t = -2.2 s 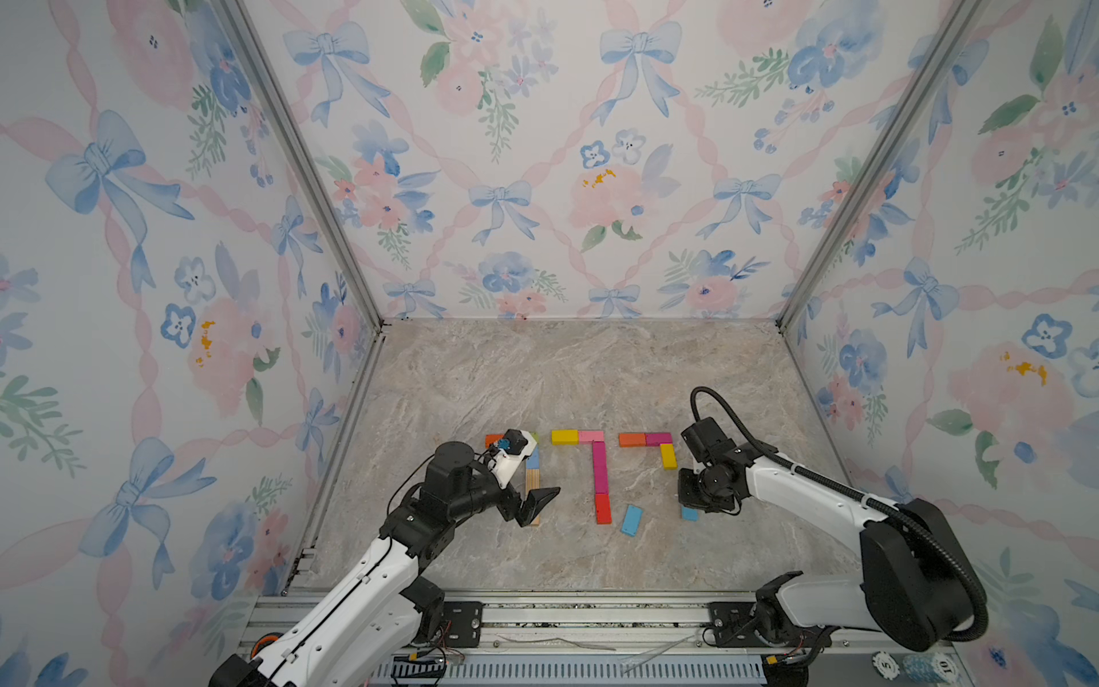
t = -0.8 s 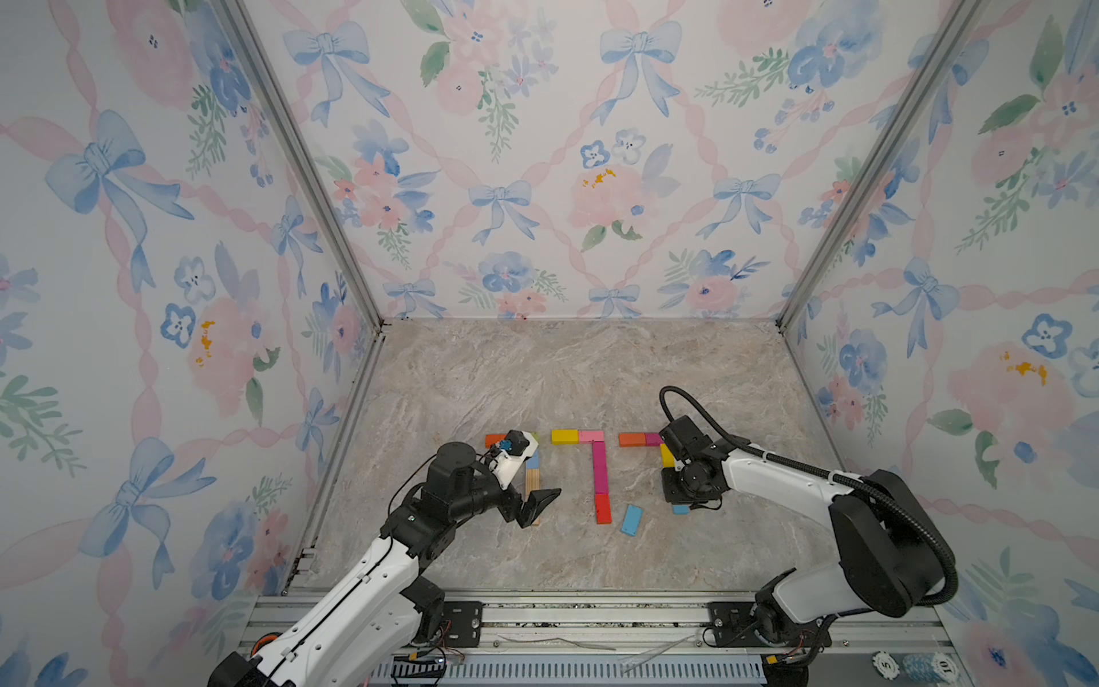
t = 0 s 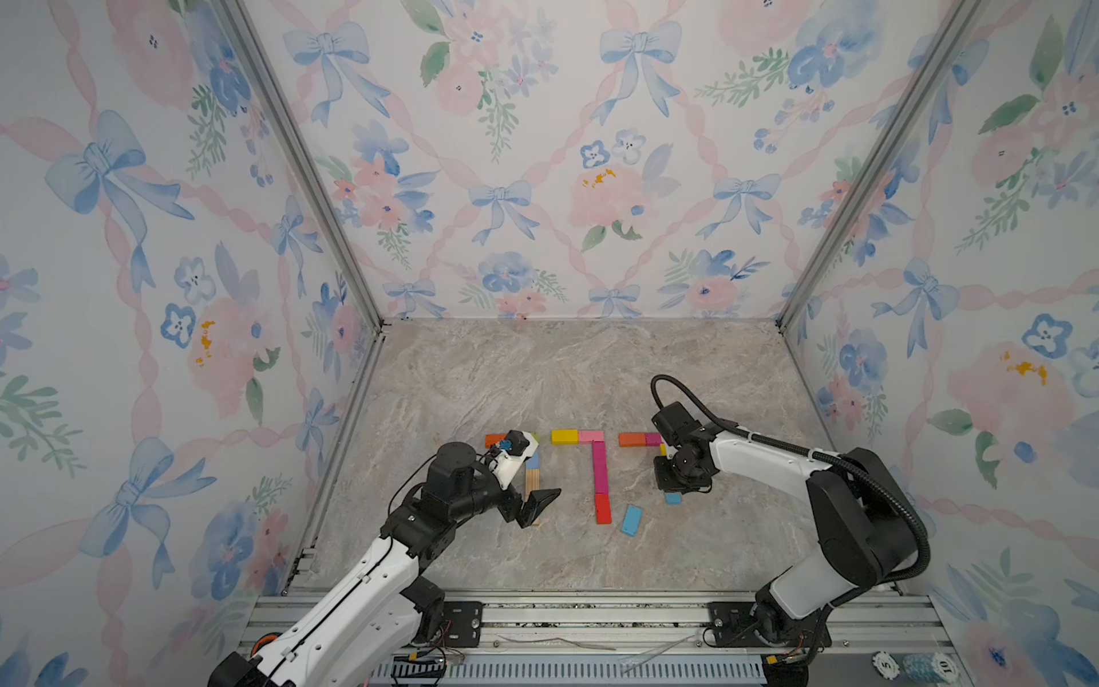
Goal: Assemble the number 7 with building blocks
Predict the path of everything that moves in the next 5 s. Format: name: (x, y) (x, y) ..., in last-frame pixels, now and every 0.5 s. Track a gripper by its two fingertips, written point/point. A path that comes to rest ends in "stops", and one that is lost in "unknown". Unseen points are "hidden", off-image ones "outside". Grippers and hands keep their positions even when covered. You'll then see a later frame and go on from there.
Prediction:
robot's right gripper: (664, 485)/(675, 485) (664, 481)/(675, 481) (658, 478)/(679, 478) (664, 482)/(678, 482) (666, 481)/(679, 481) (666, 480)/(679, 480) (661, 479)/(684, 479) (659, 461)/(701, 467) (707, 459)/(725, 491) (671, 497)/(691, 531) (665, 494)/(686, 528)

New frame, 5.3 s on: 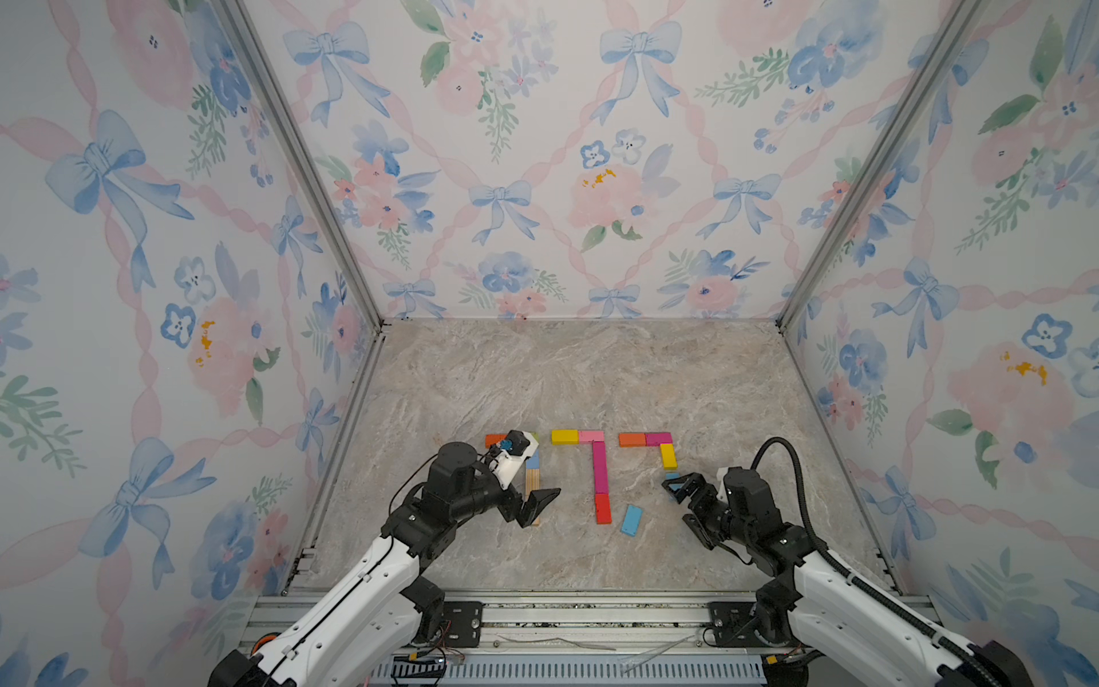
robot's right gripper: (665, 485)/(684, 518) (664, 478)/(683, 509) (659, 473)/(677, 502) (658, 469)/(676, 499) (660, 470)/(679, 500) (655, 476)/(692, 490) (662, 488)/(694, 489) (665, 485)/(693, 485) (665, 484)/(692, 484) (664, 482)/(691, 482) (651, 453)/(688, 453)

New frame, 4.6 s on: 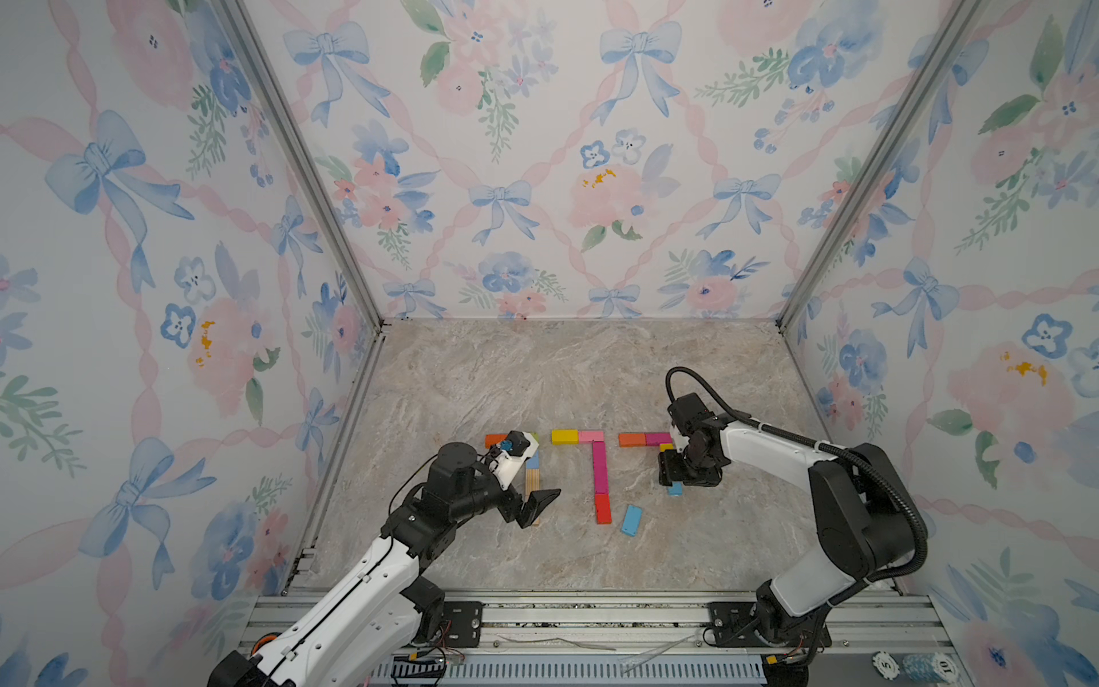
light blue block: (632, 519) (632, 519) (632, 519) (632, 519) (632, 519) (632, 519) (647, 522) (667, 523) (686, 526) (697, 527) (685, 525)
robot's right gripper: (661, 481)/(691, 482) (641, 445)/(679, 443) (615, 494)/(652, 496) (616, 503)/(647, 509) (615, 511)/(644, 517) (619, 515)/(644, 520) (639, 525)/(653, 528) (679, 501)/(693, 505) (700, 519)/(715, 520) (689, 527)/(704, 527) (673, 523)/(686, 523)

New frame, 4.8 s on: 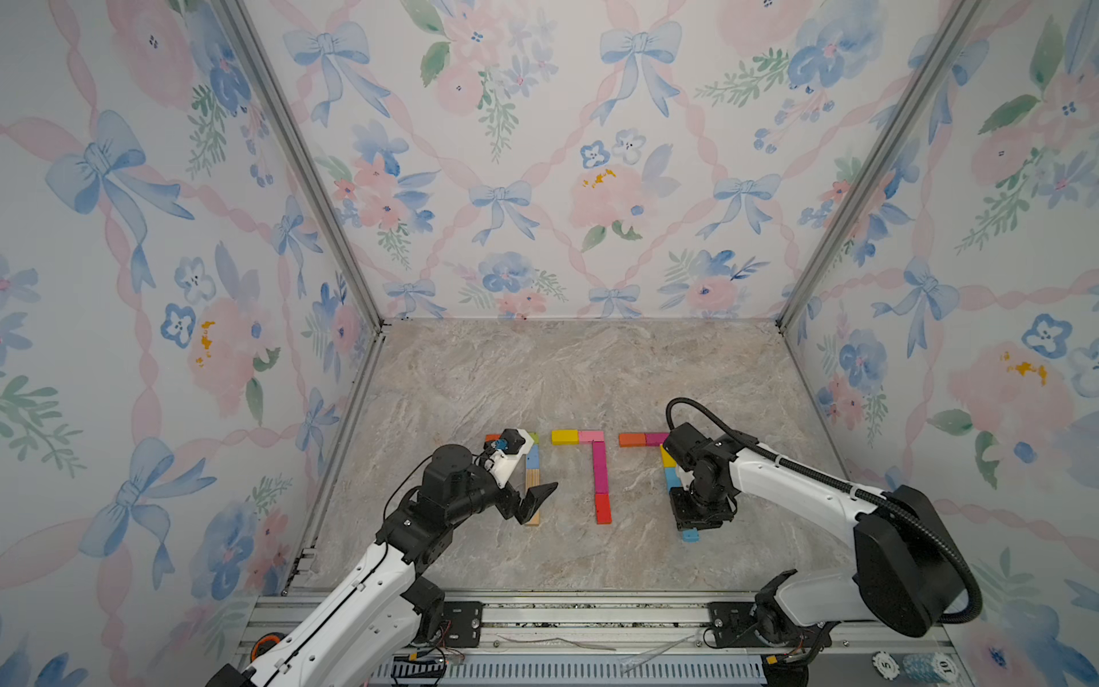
robot's right gripper: (680, 528)/(694, 527) (673, 522)/(686, 522) (672, 520)/(688, 520) (656, 496)/(699, 504) (669, 492)/(695, 525) (666, 506)/(686, 543) (660, 509)/(680, 544) (666, 502)/(684, 537) (662, 499)/(679, 533) (664, 494)/(681, 529) (655, 503)/(676, 536)

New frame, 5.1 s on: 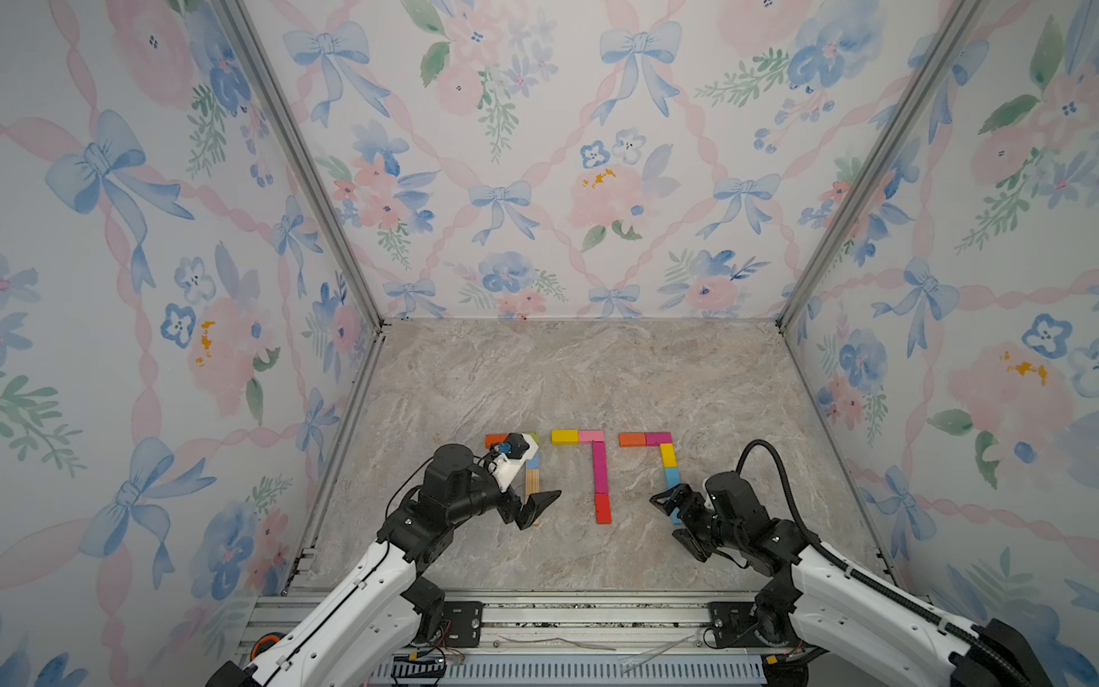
robot's right gripper: (652, 502)/(673, 534) (640, 493)/(666, 522) (647, 489)/(672, 519) (675, 434)/(703, 464) (643, 394)/(670, 410) (630, 402)/(657, 417) (631, 407)/(657, 421) (632, 410)/(658, 424) (633, 412)/(660, 426) (625, 416)/(652, 425) (625, 419)/(652, 428)

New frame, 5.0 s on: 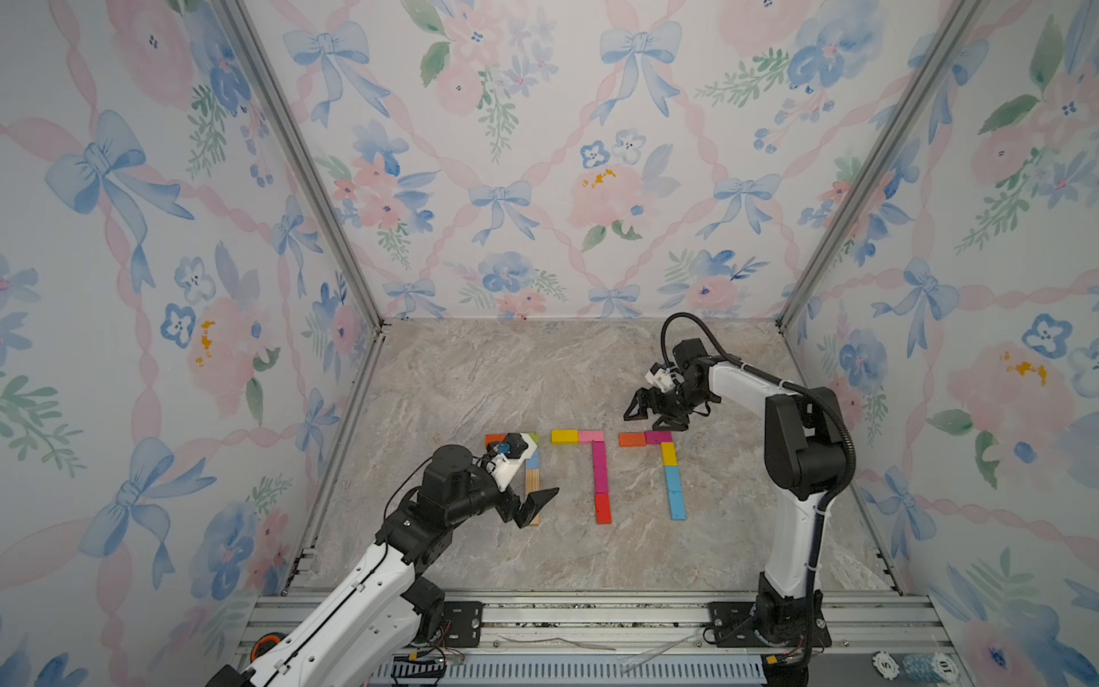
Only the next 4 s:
robot's left gripper: (529, 451)/(557, 490) (529, 452)/(557, 490) (510, 437)/(545, 468) (435, 396)/(484, 395) (397, 421)/(444, 410) (405, 427)/(450, 419) (432, 419)/(474, 421) stops
robot's right gripper: (625, 419)/(652, 428) (624, 420)/(651, 430) (629, 366)/(656, 374) (719, 336)/(754, 338) (719, 418)/(761, 419) (711, 415)/(750, 417) (700, 421)/(739, 420) (701, 411)/(740, 410) (702, 412)/(741, 411)

